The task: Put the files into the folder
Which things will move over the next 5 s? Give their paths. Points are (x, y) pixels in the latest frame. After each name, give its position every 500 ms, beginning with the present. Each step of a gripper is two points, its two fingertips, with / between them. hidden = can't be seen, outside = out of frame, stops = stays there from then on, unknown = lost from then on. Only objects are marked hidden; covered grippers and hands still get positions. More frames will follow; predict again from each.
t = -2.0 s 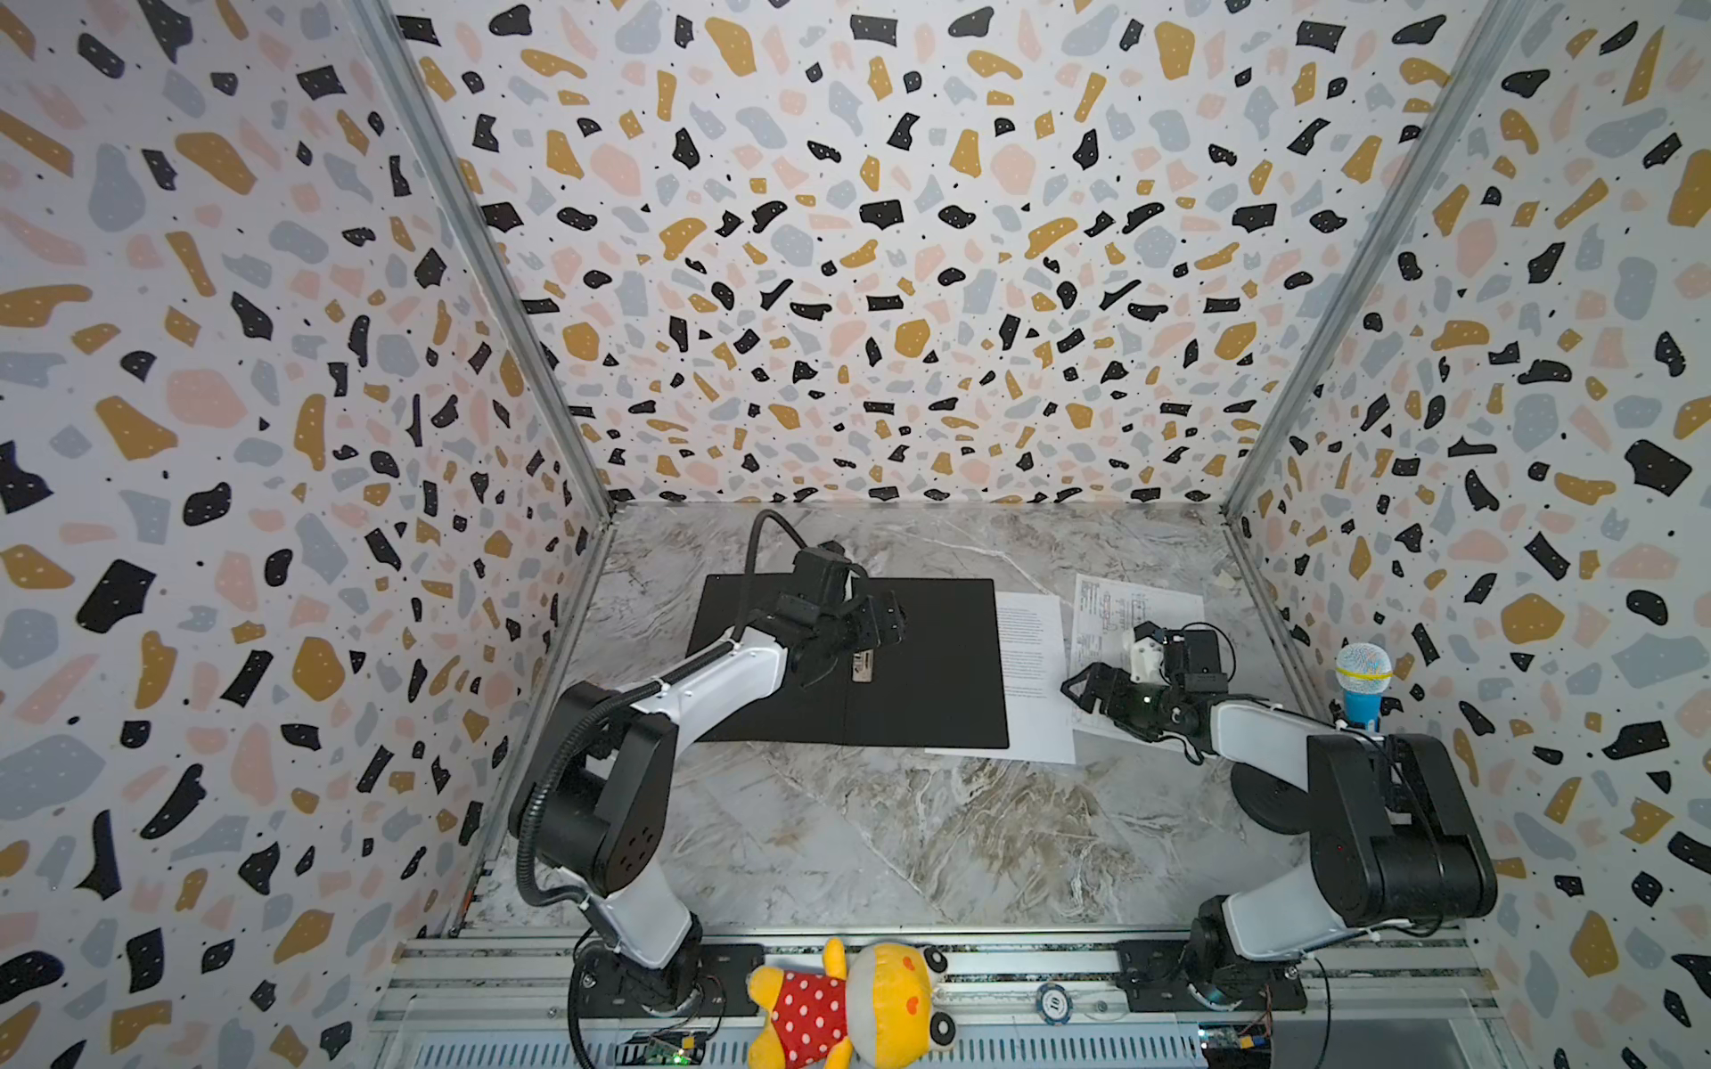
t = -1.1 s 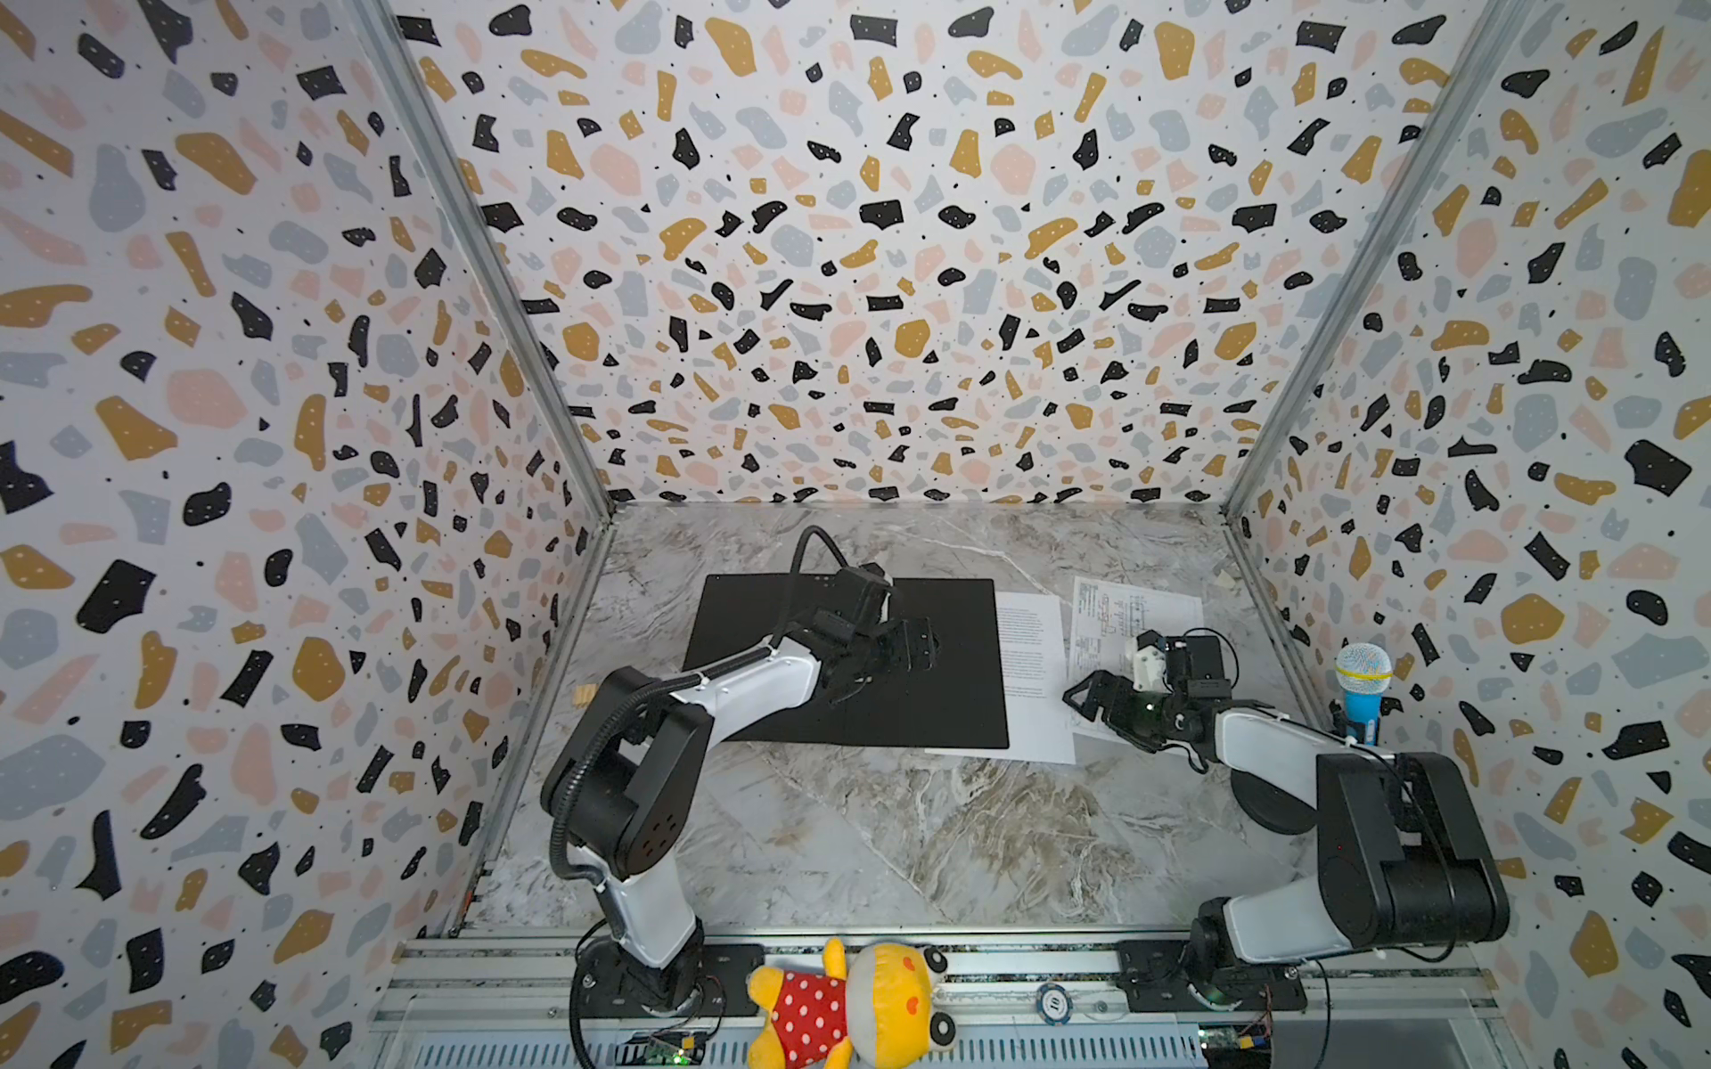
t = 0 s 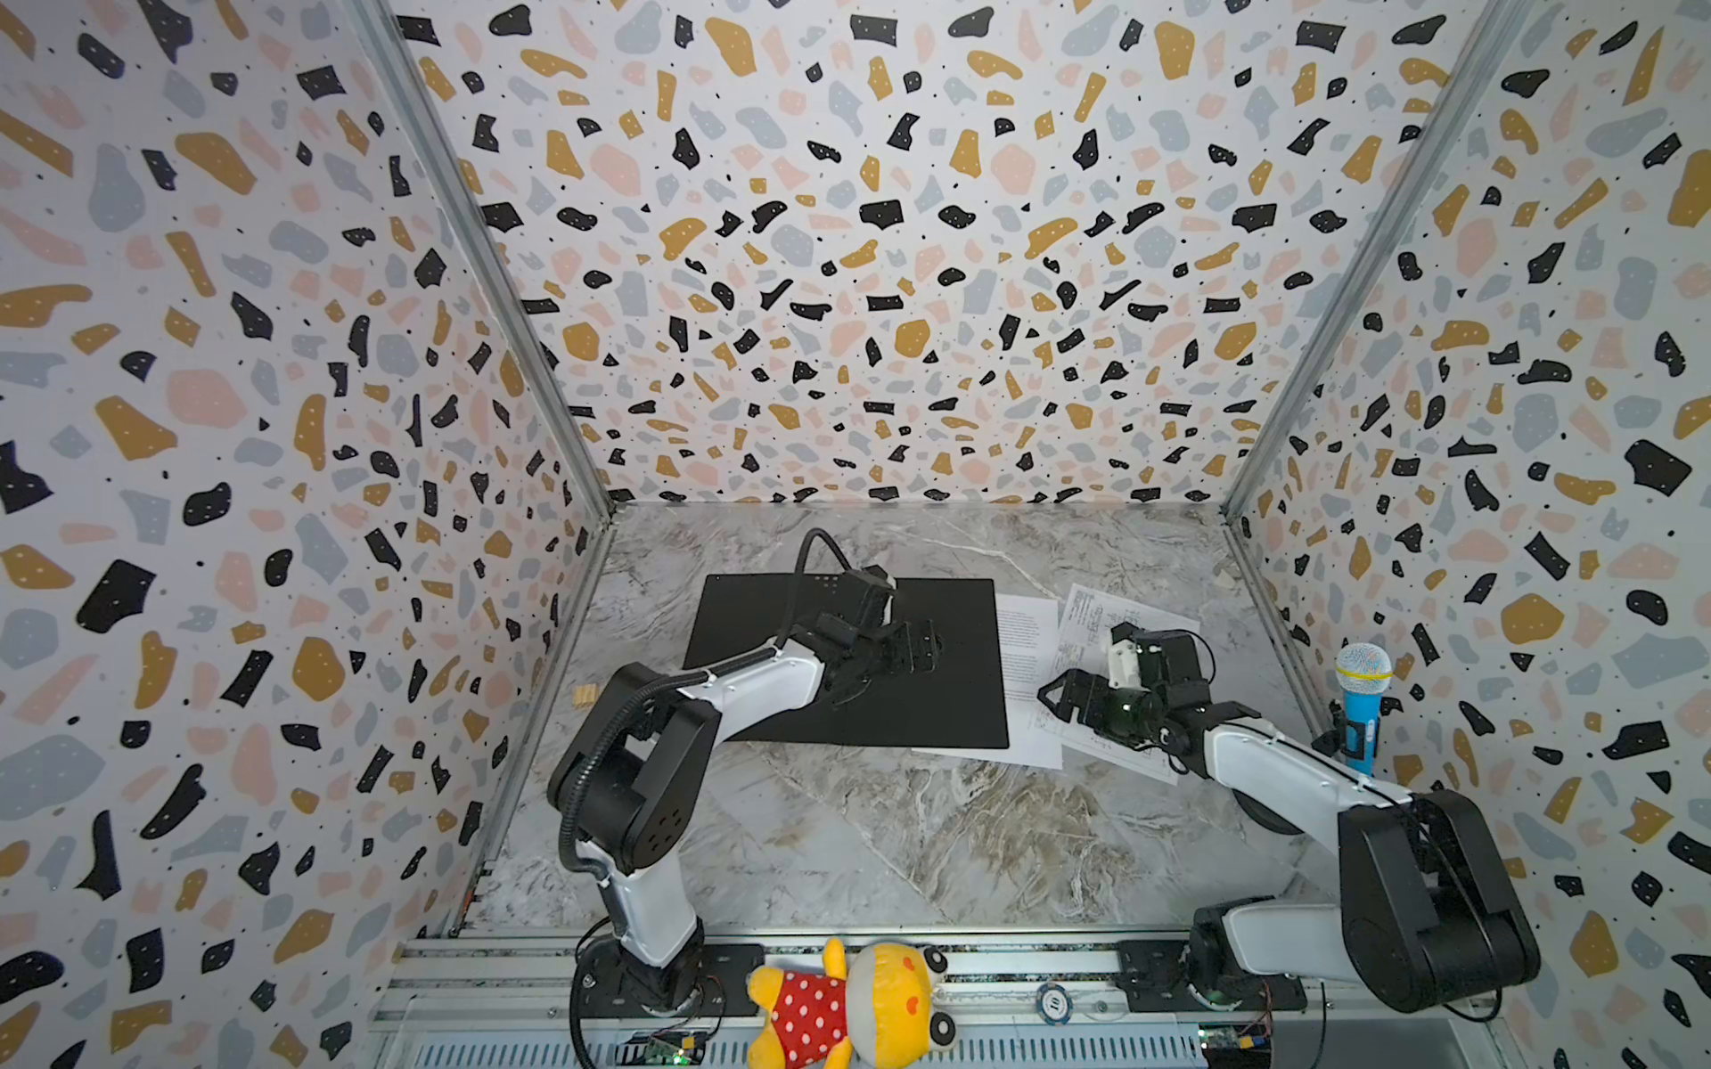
paper sheet with text: (992, 676) (992, 676) (992, 676) (992, 676) (992, 676) (992, 676) (996, 678) (1004, 683) (1015, 692) stops
robot's left gripper: (892, 652)/(946, 644) (937, 653)/(990, 649) (949, 663)/(1003, 661) (995, 644)/(1049, 649) (1011, 665)/(1065, 675) (1019, 671)/(1073, 685) (1023, 674)/(1076, 688) (1030, 679)/(1082, 693) (1038, 693)/(1088, 701) stops
robot's right gripper: (1042, 690)/(1083, 709) (1081, 702)/(1124, 726) (1058, 715)/(1099, 736) (1111, 707)/(1157, 736) (1131, 721)/(1181, 756) (1121, 715)/(1167, 748) (1115, 710)/(1157, 743) (1111, 707)/(1149, 740) (1109, 707)/(1143, 740) (1106, 706)/(1136, 740) (1103, 710)/(1128, 745)

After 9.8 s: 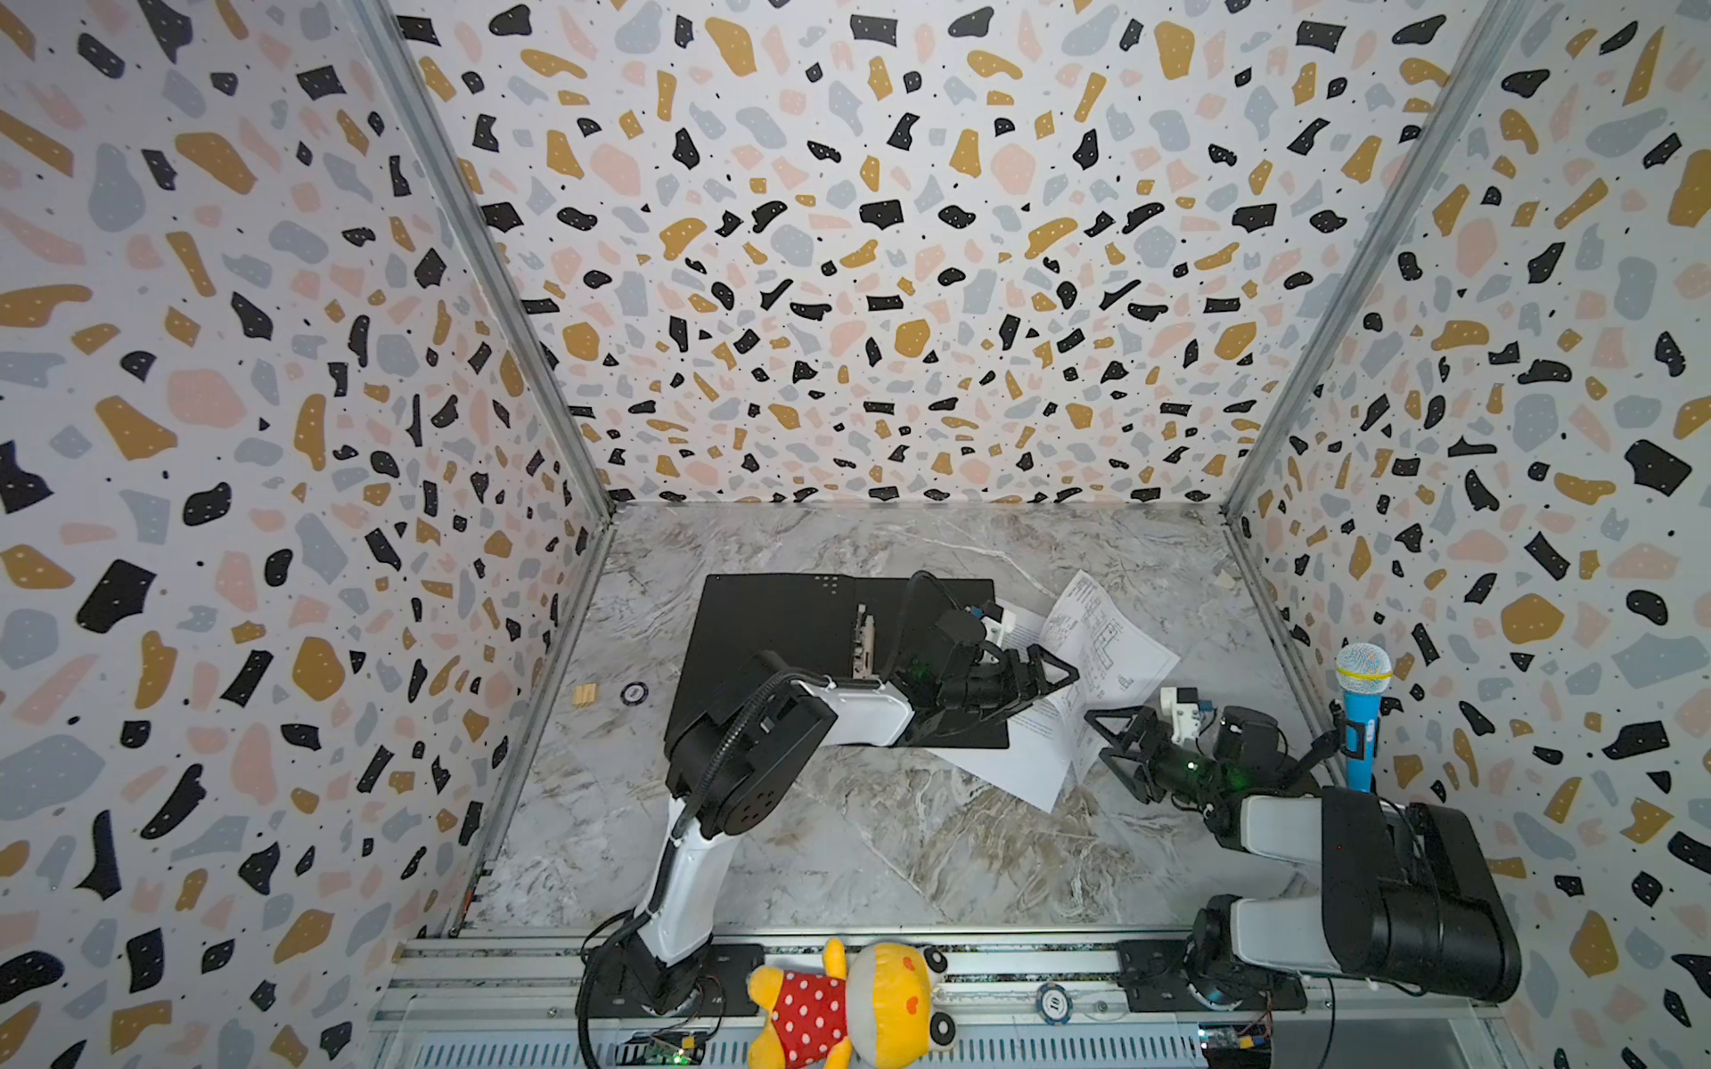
robot's left gripper: (1042, 695)/(1076, 676) (1022, 708)/(1063, 694) (1009, 710)/(1054, 702) (1018, 706)/(1059, 692) (1024, 693)/(1059, 673) (1035, 679)/(1063, 655) (1034, 685)/(1061, 660) (1030, 690)/(1045, 679) (1037, 684)/(1037, 683) (1034, 682)/(1034, 682) (1024, 693)/(1024, 693)

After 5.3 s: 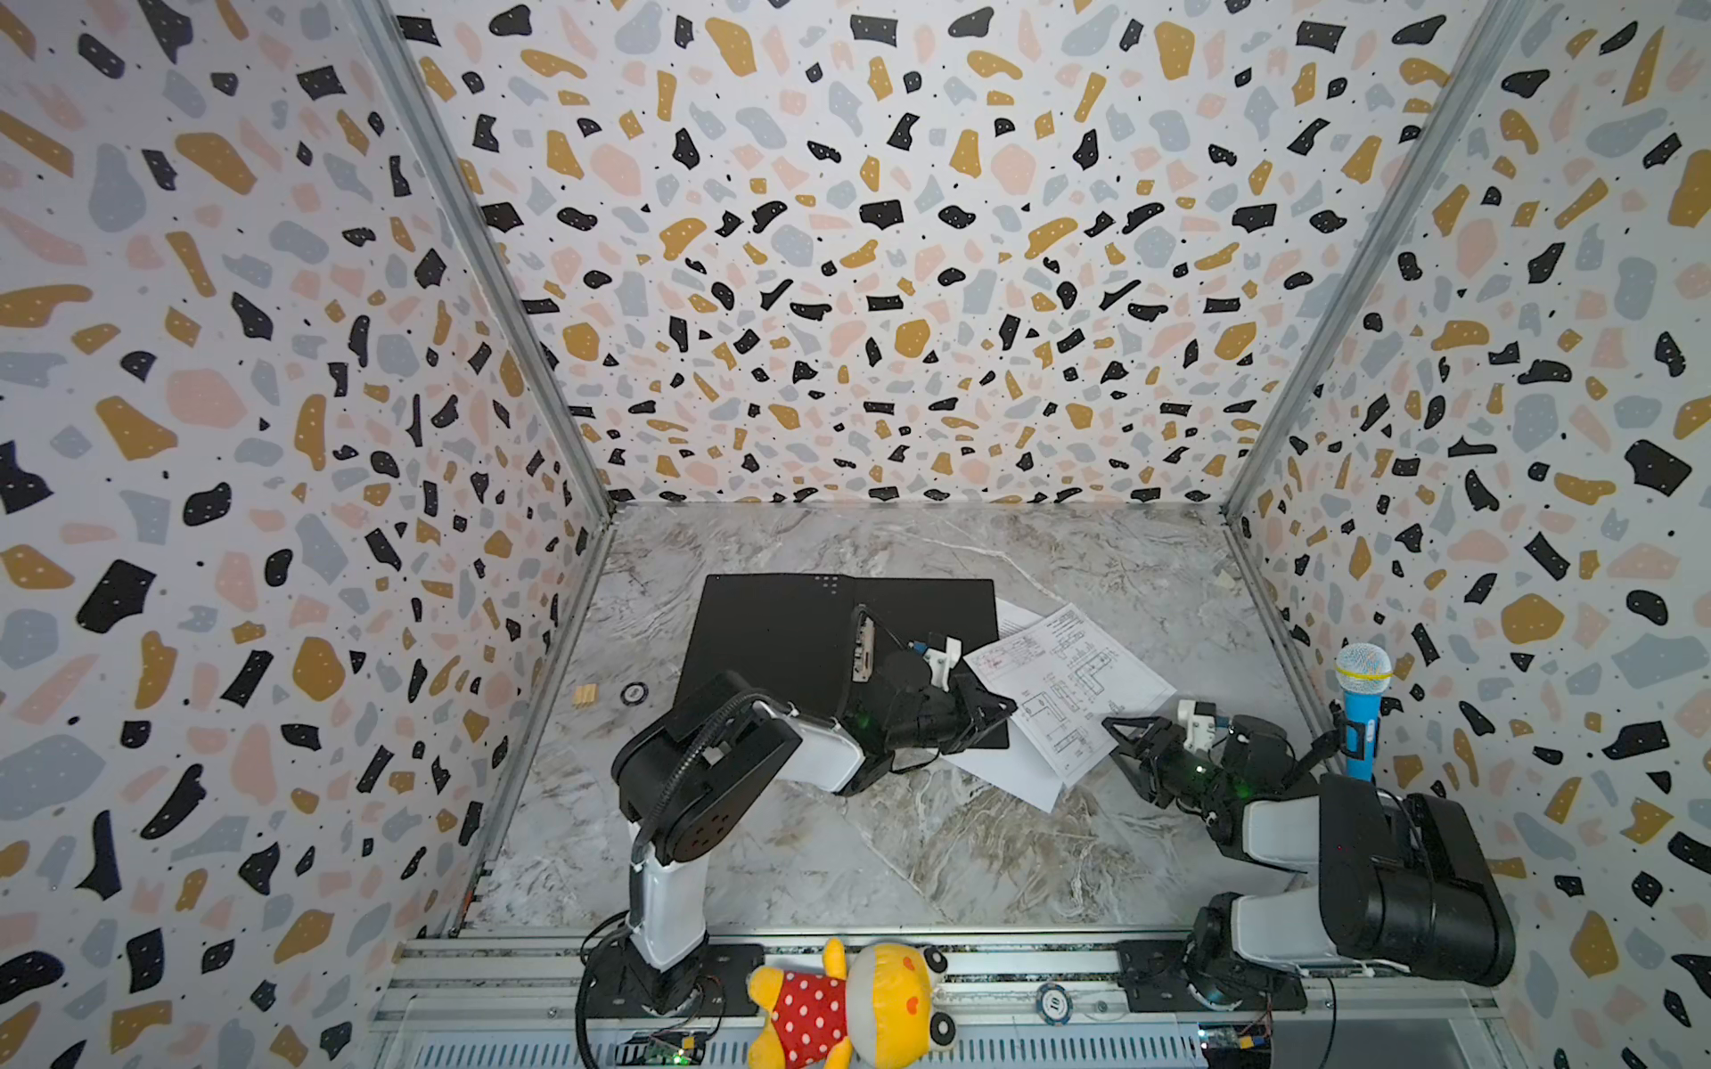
paper sheet with diagrams: (1069, 692) (1061, 695) (1058, 689) (1050, 682) (1015, 671) (972, 660) (950, 655) (944, 655) (942, 650) (937, 645) (930, 641)
robot's left gripper: (1014, 706)/(1015, 706) (1009, 713)/(1009, 712) (1007, 718)/(1009, 716) (974, 745)/(1007, 723) (930, 717)/(972, 701) (849, 671)/(895, 656) (812, 682)/(858, 666) (812, 697)/(858, 683) stops
robot's right gripper: (1107, 722)/(1113, 747) (1111, 717)/(1113, 731) (1113, 715)/(1113, 715) (1106, 678)/(1106, 678) (1061, 667)/(1061, 668) (1027, 658)/(1028, 658) (1012, 652)/(1013, 653) (999, 646)/(1006, 651) (995, 647)/(995, 647) (971, 605)/(972, 605) (965, 628)/(965, 628)

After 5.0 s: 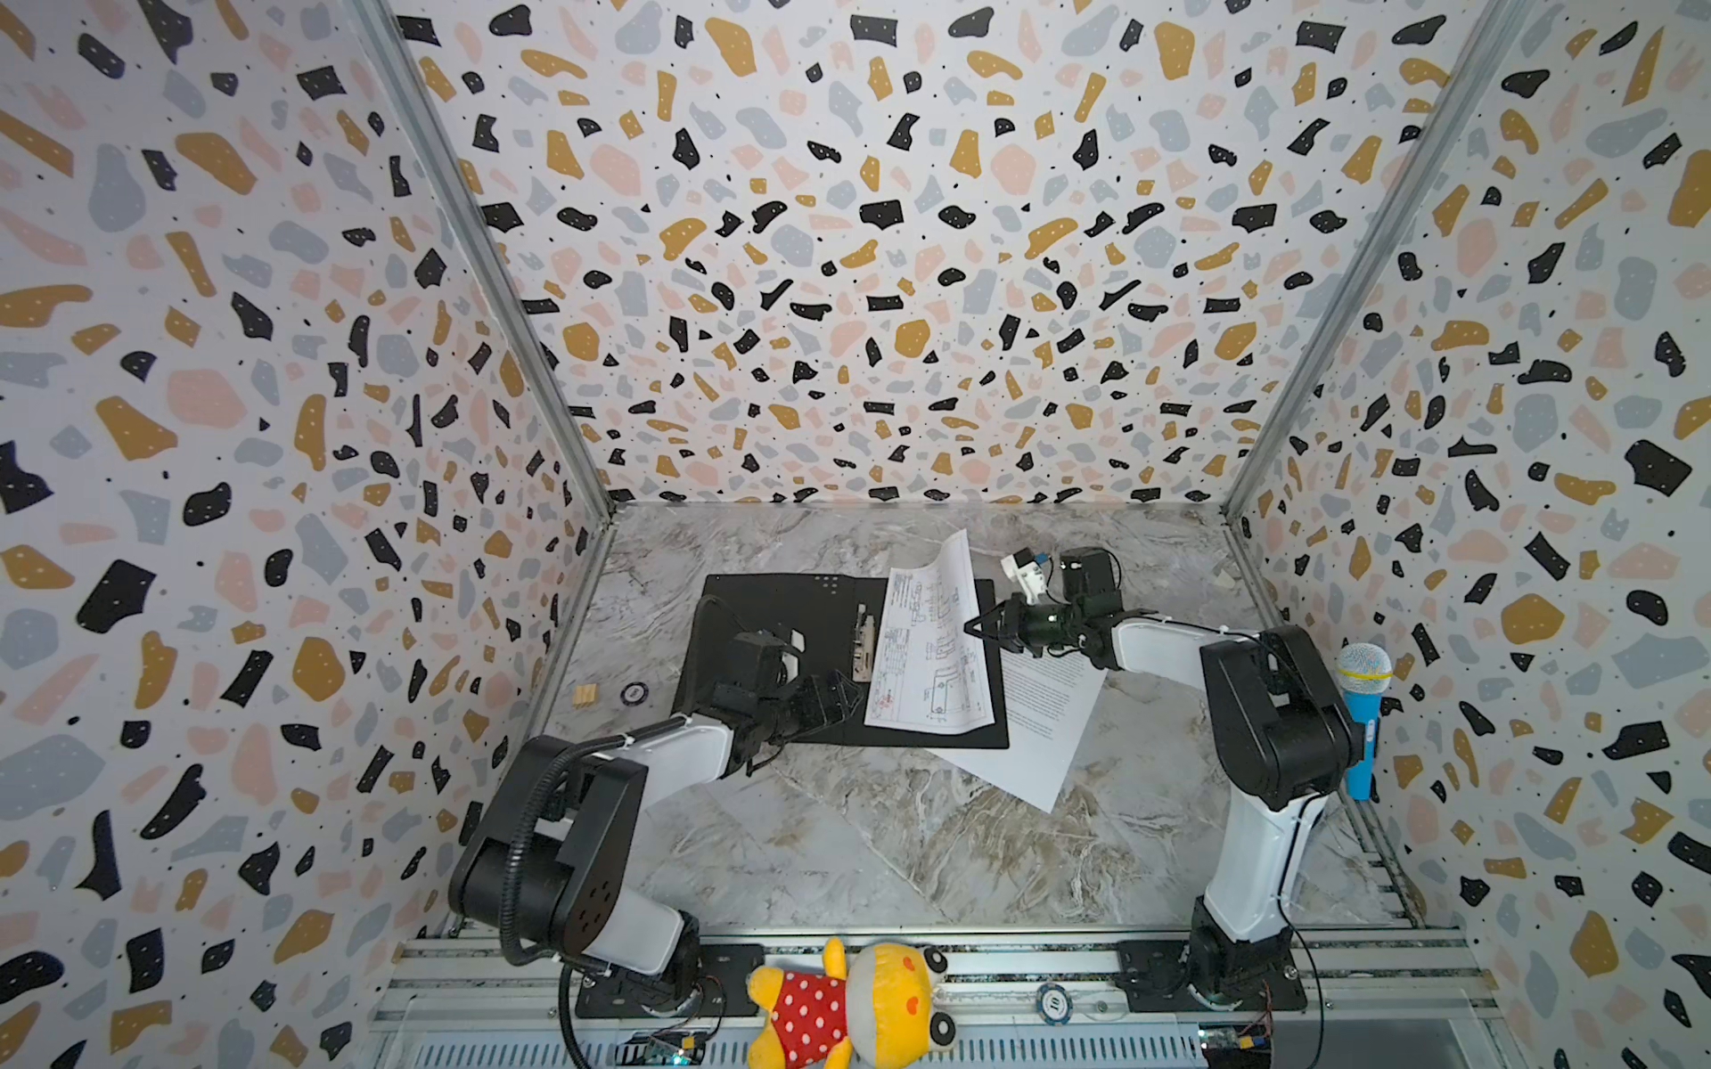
robot's left gripper: (816, 705)/(859, 688) (830, 712)/(870, 695) (865, 714)/(902, 696) (870, 711)/(906, 693) (826, 681)/(865, 659) (807, 689)/(848, 664) (804, 700)/(845, 674) stops
robot's right gripper: (965, 628)/(965, 628) (983, 632)/(984, 632) (995, 640)/(995, 640) (1003, 637)/(1003, 637) (956, 565)/(956, 565) (967, 614)/(967, 614) (978, 663)/(978, 663) (996, 665)/(996, 665) (986, 675)/(986, 676) (977, 642)/(977, 642) (978, 644)/(979, 645)

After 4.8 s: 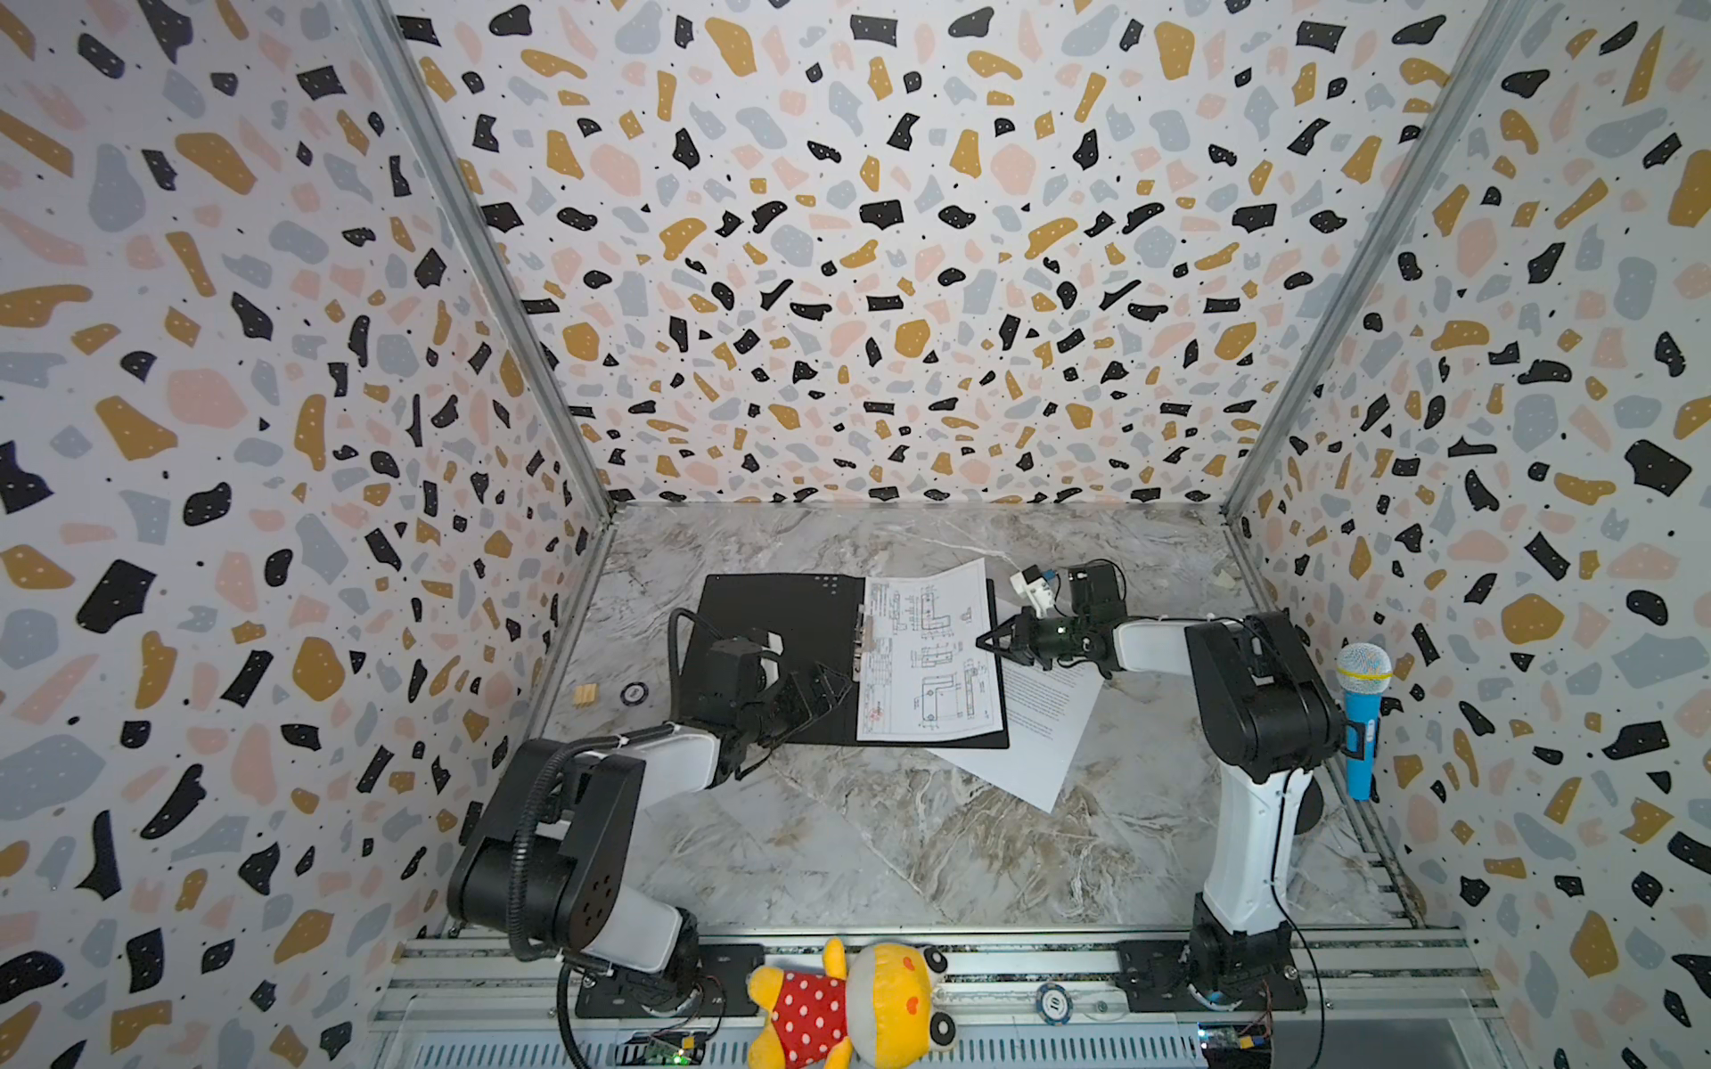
paper sheet with text: (1024, 700) (1024, 700) (1024, 700) (1024, 700) (1024, 700) (1024, 700) (1041, 702) (1064, 705) (1088, 708) stops
robot's left gripper: (805, 704)/(846, 679) (805, 704)/(846, 679) (805, 704)/(846, 679) (805, 703)/(846, 678) (805, 700)/(847, 676) (835, 682)/(880, 663) (839, 680)/(884, 661) (884, 659)/(930, 643) (998, 610)/(1048, 608) (1027, 663)/(1079, 669) (1024, 658)/(1079, 667)
robot's right gripper: (978, 642)/(978, 642) (979, 644)/(979, 645) (974, 644)/(975, 645) (971, 644)/(986, 657) (999, 629)/(1024, 648) (1016, 649)/(1045, 668) (1047, 661)/(1079, 678) (1084, 676)/(1121, 694) (1109, 693)/(1152, 719) (1125, 719)/(1167, 754) (1130, 712)/(1166, 747)

